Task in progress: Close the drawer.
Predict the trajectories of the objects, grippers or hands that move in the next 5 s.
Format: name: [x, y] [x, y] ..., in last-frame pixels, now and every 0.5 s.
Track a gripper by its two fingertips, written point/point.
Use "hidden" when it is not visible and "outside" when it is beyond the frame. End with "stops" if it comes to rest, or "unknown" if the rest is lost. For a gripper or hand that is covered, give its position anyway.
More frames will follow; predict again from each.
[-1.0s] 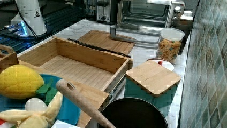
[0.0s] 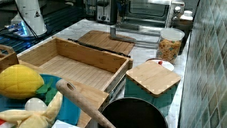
wooden drawer with black handle: [76, 67] [76, 67] [76, 67] [76, 67] [76, 67] [74, 69] [69, 73] [58, 82] [47, 92] [38, 99] [38, 99]
black robot gripper: [120, 17]/[122, 16] [113, 31]/[115, 31] [107, 42]/[109, 42] [103, 46]/[105, 46] [99, 51]/[101, 51] [98, 52]/[101, 52] [94, 56]/[96, 56] [83, 64]/[86, 65] [73, 72]/[76, 73] [65, 79]/[68, 80] [65, 79]/[68, 80]

